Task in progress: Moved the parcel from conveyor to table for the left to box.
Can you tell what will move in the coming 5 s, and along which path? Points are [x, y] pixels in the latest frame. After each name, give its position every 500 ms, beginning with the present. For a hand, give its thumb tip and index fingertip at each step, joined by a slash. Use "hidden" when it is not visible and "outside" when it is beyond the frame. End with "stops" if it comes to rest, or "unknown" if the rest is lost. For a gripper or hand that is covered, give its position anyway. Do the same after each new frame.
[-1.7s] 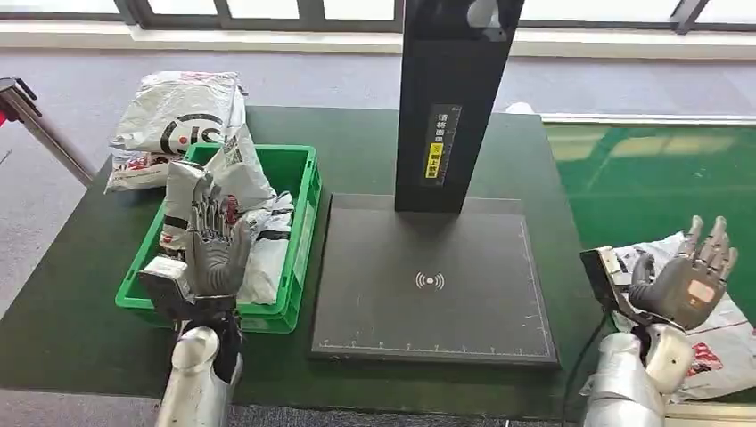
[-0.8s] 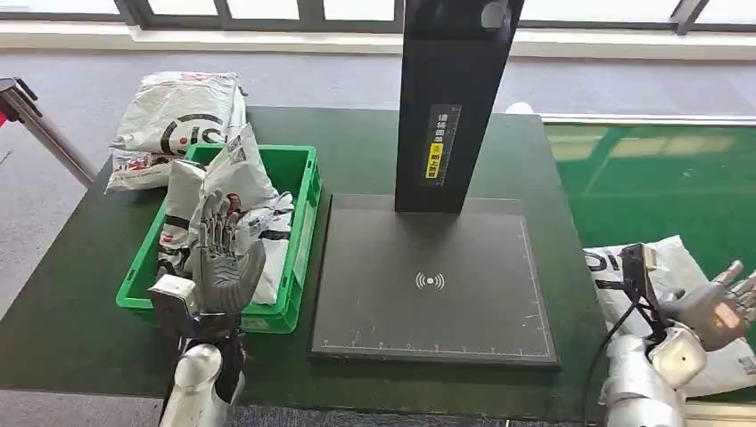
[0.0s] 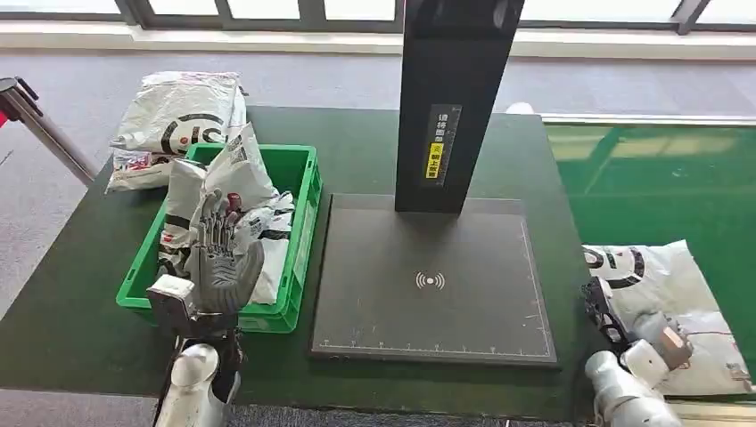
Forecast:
white SF mailer parcel: [666, 318] [659, 318] [656, 311] [651, 305] [648, 306] [648, 307] [648, 307] [647, 305] [645, 296] [644, 276] [643, 257]
right robot hand: [638, 318]/[667, 317] [633, 320]/[661, 319] [644, 291]/[668, 284] [687, 255]/[712, 251] [676, 261]/[719, 257] [635, 282]/[686, 279] [614, 294]/[660, 293] [609, 303]/[648, 300] [612, 301]/[644, 296] [609, 282]/[639, 280] [607, 264]/[634, 263]

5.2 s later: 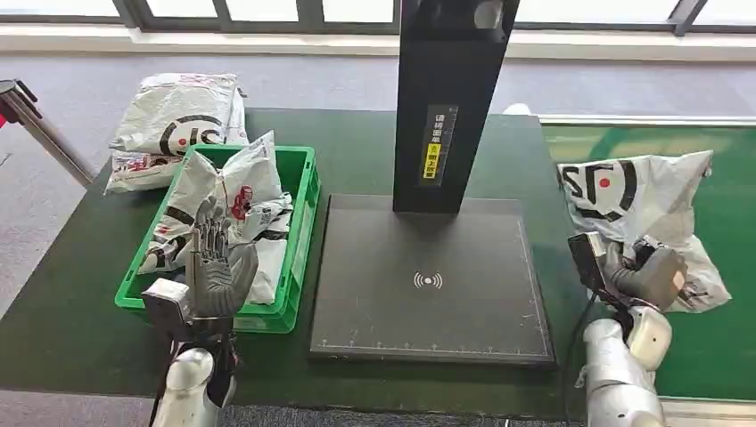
white SF mailer parcel: [645, 230] [683, 250] [688, 245] [532, 228] [483, 241] [461, 243] [458, 257] stops
left robot hand: [250, 247]/[214, 201] [250, 247]/[214, 201] [250, 247]/[214, 201] [252, 244]/[215, 196] [256, 240]/[217, 192] [260, 238]/[220, 188] [263, 236]/[223, 187] [277, 235]/[236, 181] [335, 248]/[310, 198] [405, 265]/[397, 221] [436, 286]/[430, 252]
right robot hand: [614, 244]/[643, 242] [678, 244]/[712, 256] [691, 248]/[726, 263] [547, 226]/[577, 222] [490, 237]/[517, 230] [460, 255]/[483, 241] [475, 248]/[477, 212] [501, 248]/[504, 177] [521, 236]/[545, 167] [541, 219]/[589, 163] [543, 215]/[600, 166]

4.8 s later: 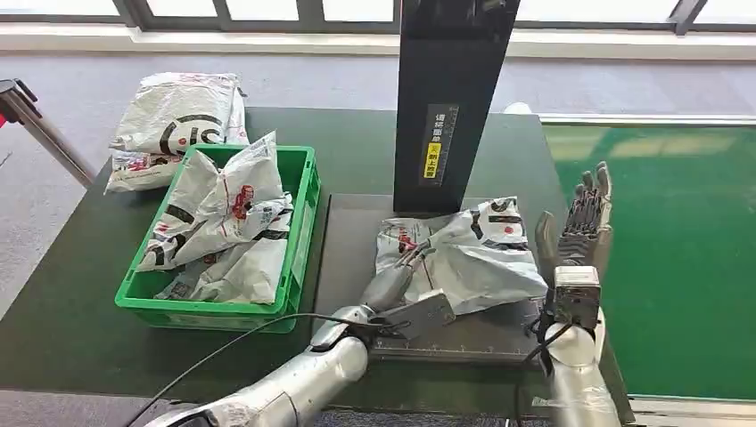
white SF mailer parcel: [458, 261] [462, 265] [460, 267] [437, 234] [373, 178] [242, 149] [154, 152] [128, 163] [143, 163] stops
left robot hand: [437, 281]/[431, 242] [434, 294]/[429, 268] [425, 298]/[420, 277] [403, 268]/[395, 246] [354, 230]/[340, 207] [247, 213]/[226, 193] [174, 217]/[151, 198] [152, 226]/[128, 207] [159, 228]/[137, 209] [161, 229]/[138, 209] [155, 223]/[116, 182]
right robot hand: [545, 213]/[602, 164] [540, 218]/[597, 168] [534, 221]/[591, 171] [534, 226]/[590, 177] [536, 230]/[594, 182] stops

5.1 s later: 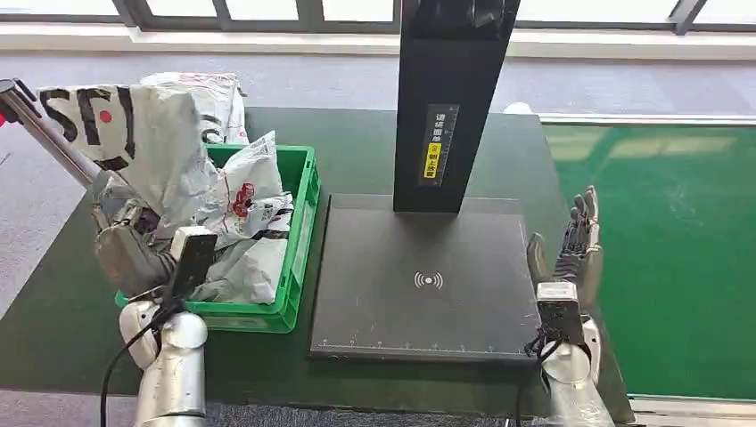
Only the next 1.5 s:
white SF mailer parcel: [144, 158] [154, 168] [172, 188] [183, 201]
left robot hand: [154, 222]/[111, 176] [165, 221]/[104, 173] [162, 231]/[92, 174] [159, 237]/[85, 175]

